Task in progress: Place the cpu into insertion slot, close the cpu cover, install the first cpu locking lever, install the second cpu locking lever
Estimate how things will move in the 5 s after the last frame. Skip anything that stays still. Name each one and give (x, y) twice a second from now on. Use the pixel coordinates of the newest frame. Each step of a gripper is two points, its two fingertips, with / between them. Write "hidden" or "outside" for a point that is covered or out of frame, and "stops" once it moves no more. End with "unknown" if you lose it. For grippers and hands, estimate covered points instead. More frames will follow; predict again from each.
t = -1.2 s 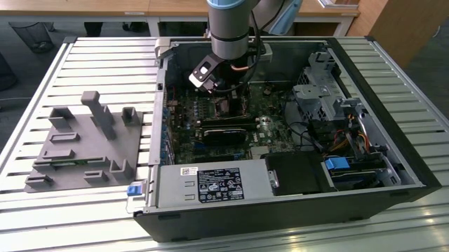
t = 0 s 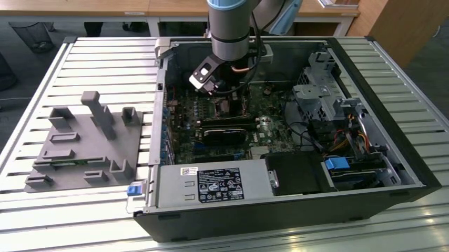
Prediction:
gripper: (234, 120)/(231, 106) (234, 120)/(232, 106) (234, 119)/(232, 104) (235, 117)/(232, 103) (234, 113)/(232, 106) (233, 109)/(233, 108) (233, 108)/(233, 108) (233, 107)/(233, 107) (233, 106)/(233, 106) stops

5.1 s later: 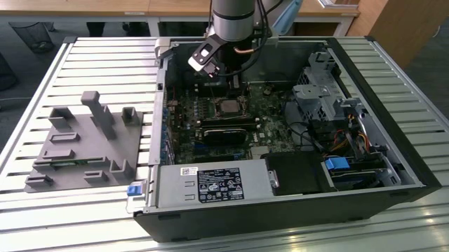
gripper: (233, 103)/(233, 103) (233, 101)/(233, 101) (233, 97)/(233, 97) (233, 92)/(233, 92) (234, 92)/(234, 92) (234, 93)/(234, 92) (236, 92)/(236, 92) (238, 92)/(238, 92) (240, 92)/(240, 92) stops

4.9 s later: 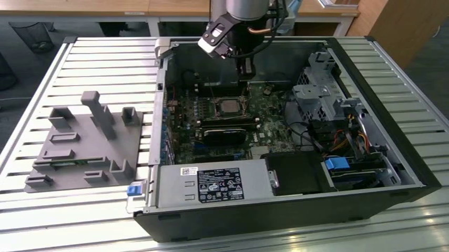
gripper: (242, 92)/(242, 92) (243, 92)/(243, 92) (244, 92)/(244, 92) (246, 92)/(245, 92) (247, 92)/(247, 92) (249, 92)/(249, 92) (250, 92)/(250, 91) (251, 92)/(251, 91) (253, 91)/(253, 91) stops

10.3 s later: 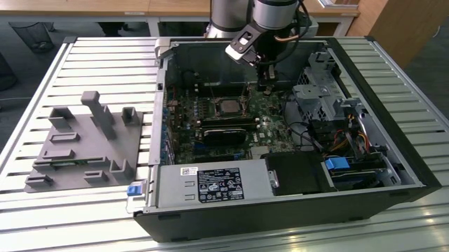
metal CPU socket cover: (248, 99) (248, 99) (248, 99) (248, 99) (248, 99) (248, 99) (246, 99) (242, 98) (235, 103) (230, 106) (230, 106)
gripper: (261, 96)/(261, 95) (260, 96)/(260, 96) (260, 96)/(260, 96) (260, 96)/(260, 96) (259, 96)/(259, 96) (257, 97)/(257, 97) (254, 99)/(254, 99) (250, 100)/(250, 100) (246, 101)/(246, 101) (241, 104)/(241, 104) (238, 105)/(238, 104)

